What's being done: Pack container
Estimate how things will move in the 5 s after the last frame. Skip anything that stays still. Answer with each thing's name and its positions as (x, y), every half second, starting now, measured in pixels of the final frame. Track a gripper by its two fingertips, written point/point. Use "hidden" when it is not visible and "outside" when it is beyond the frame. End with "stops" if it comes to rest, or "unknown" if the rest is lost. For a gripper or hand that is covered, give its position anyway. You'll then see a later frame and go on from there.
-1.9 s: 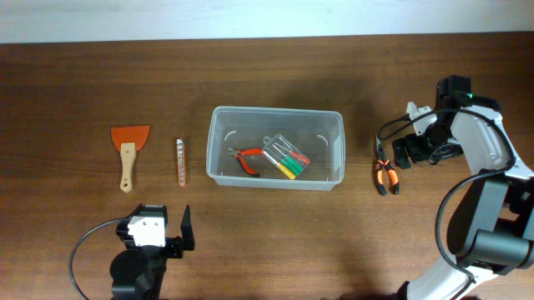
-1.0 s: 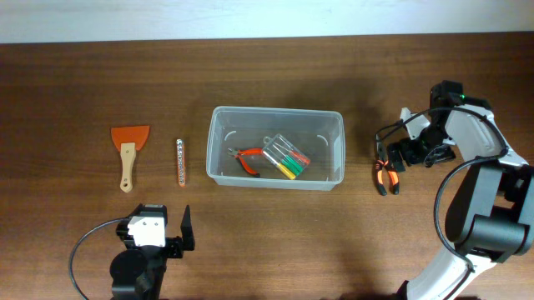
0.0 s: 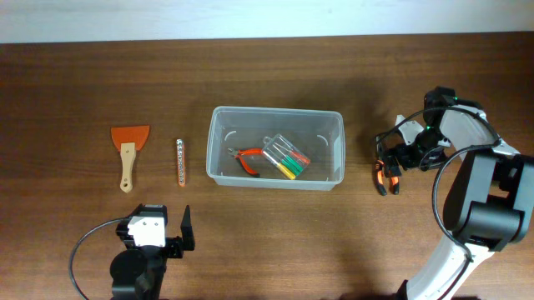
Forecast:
robot's right gripper: (387, 176)/(419, 169) (387, 176)/(419, 169) (386, 176)/(418, 168) (385, 177)/(417, 167) (386, 177)/(418, 168) (390, 176)/(416, 169) (391, 175)/(414, 169) (376, 174)/(399, 165) (381, 172)/(397, 166) stops

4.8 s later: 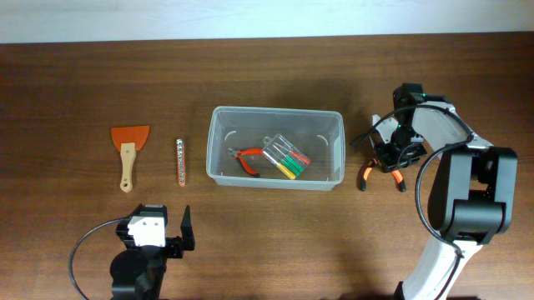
orange and black long-nose pliers: (383, 164) (383, 164) (382, 164) (382, 160) (382, 156) (387, 134) (368, 111) (313, 116) (299, 139) (297, 147) (298, 155)
robot's right gripper: (384, 171)/(394, 168) (386, 171)/(393, 168) (387, 170)/(391, 169) (388, 169)/(390, 169) (388, 166)/(389, 165) (394, 141)/(395, 141) (383, 96)/(383, 96) (312, 111)/(313, 111) (298, 136)/(298, 136) (298, 142)/(298, 142) (297, 152)/(297, 152)

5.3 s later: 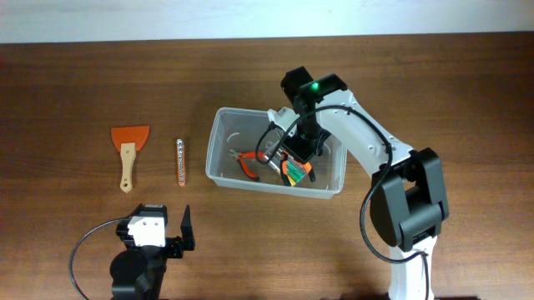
robot's left gripper: (143, 206)/(186, 208) (143, 206)/(186, 208) (143, 206)/(186, 208) (143, 206)/(186, 208) (143, 206)/(186, 208) (143, 206)/(186, 208) (143, 206)/(186, 208) (143, 206)/(186, 208) (150, 202)/(193, 207) (138, 190)/(185, 197) (129, 127)/(177, 134)
robot's right gripper: (298, 159)/(298, 158) (295, 162)/(301, 156) (295, 160)/(309, 145) (314, 118)/(344, 97) (388, 76)/(433, 68) (441, 81)/(489, 89) (449, 97)/(494, 109) (439, 107)/(480, 118) stops

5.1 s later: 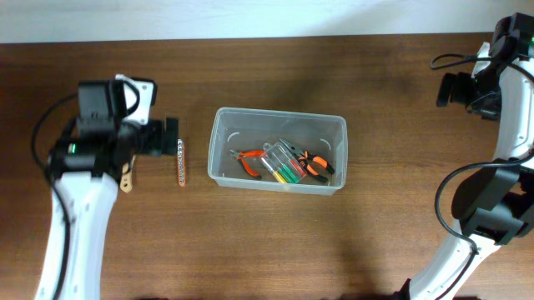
robot's left gripper: (131, 124)/(177, 129) (157, 129)/(196, 131) (145, 136)/(185, 132) (150, 142)/(189, 137) (112, 162)/(152, 149) (94, 168)/(134, 156) (101, 172)/(140, 168) (102, 166)/(140, 163) (101, 163)/(139, 161) (103, 165)/(140, 162) (106, 165)/(143, 163)

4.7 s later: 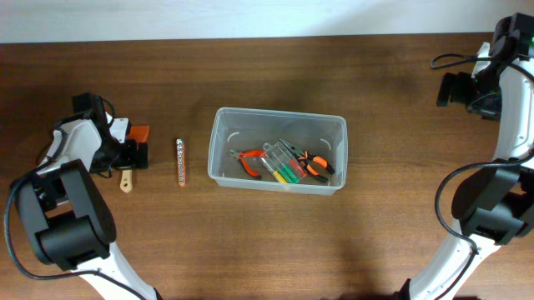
orange scraper with wooden handle: (129, 154) (129, 154) (129, 154) (129, 154) (129, 154) (130, 154) (130, 154) (130, 153) (130, 153) (129, 143) (135, 115)
robot's left gripper: (105, 166)/(142, 163) (107, 165)/(141, 163) (109, 164)/(139, 163) (110, 166)/(140, 165) (114, 166)/(136, 165) (117, 167)/(136, 166) (120, 167)/(134, 166) (123, 166)/(132, 166) (124, 166)/(130, 166) (123, 164)/(129, 164) (127, 123)/(133, 123)

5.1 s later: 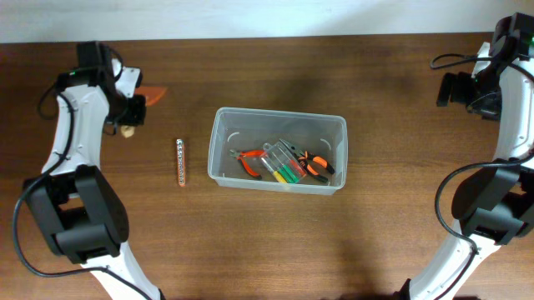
orange scraper with wooden handle: (139, 107) (180, 76) (255, 97) (274, 128) (290, 137) (291, 142) (292, 143) (296, 148) (300, 154) (303, 158) (303, 158)
robot's left gripper: (132, 115)/(138, 116) (170, 87)/(176, 89) (240, 107)/(245, 110) (259, 136)/(264, 139) (275, 145)/(279, 149) (273, 151)/(277, 155) (275, 150)/(278, 154) (273, 159)/(277, 163) (266, 152)/(280, 168) (273, 108)/(296, 136) (201, 90)/(240, 108)

